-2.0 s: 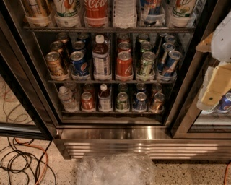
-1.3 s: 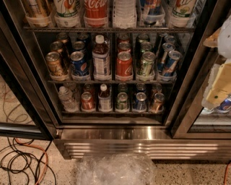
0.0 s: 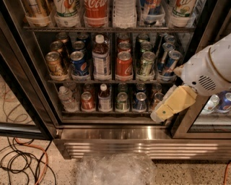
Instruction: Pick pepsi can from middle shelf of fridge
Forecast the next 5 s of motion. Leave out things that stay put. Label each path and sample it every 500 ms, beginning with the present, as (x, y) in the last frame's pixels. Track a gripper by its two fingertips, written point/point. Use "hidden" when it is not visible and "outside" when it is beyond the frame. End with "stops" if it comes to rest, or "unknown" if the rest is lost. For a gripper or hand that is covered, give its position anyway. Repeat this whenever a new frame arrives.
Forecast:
robot gripper: (153, 118)/(174, 70) (147, 120)/(170, 74) (129, 125)/(154, 82) (113, 129)/(141, 86) (112, 129)/(141, 85) (99, 125)/(133, 83) (89, 115)/(126, 73) (92, 107)/(118, 78) (85, 112)/(115, 79) (75, 118)/(112, 80) (66, 121)/(110, 81)

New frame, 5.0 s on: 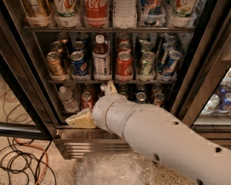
robot gripper: (66, 121)/(110, 81) (67, 120)/(109, 82) (68, 114)/(109, 81) (70, 103)/(110, 76) (74, 98)/(106, 78) (66, 102)/(106, 75) (58, 99)/(99, 72) (45, 94)/(88, 66) (40, 92)/(85, 64) (43, 89)/(84, 63) (46, 86)/(87, 62)

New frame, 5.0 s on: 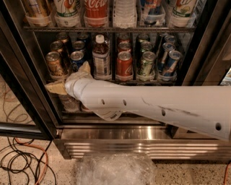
blue pepsi can: (79, 65) (78, 65) (77, 64) (75, 64) (75, 64) (75, 64) (75, 64) (77, 64) (79, 64) stops
robot gripper: (46, 86)/(87, 62) (49, 82)/(86, 59) (51, 76)/(84, 57) (50, 74)/(83, 55) (50, 74)/(82, 55) (49, 75)/(83, 55) (46, 77)/(83, 55) (51, 75)/(87, 53) (52, 75)/(92, 52) (56, 74)/(90, 55) (62, 71)/(89, 57)

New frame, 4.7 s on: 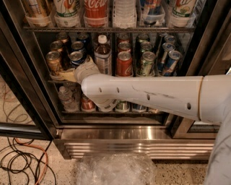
blue pepsi can: (79, 64) (79, 64) (79, 63) (79, 61) (78, 56) (81, 52) (81, 50) (81, 49) (80, 57) (80, 63) (85, 61)
robot gripper: (57, 74)/(89, 56) (65, 70)/(89, 58) (68, 67)/(89, 57) (68, 64)/(88, 55) (67, 59)/(87, 51) (71, 53)/(91, 45) (70, 51)/(91, 44) (69, 49)/(91, 43) (66, 56)/(90, 50) (67, 61)/(91, 56) (72, 59)/(96, 54)

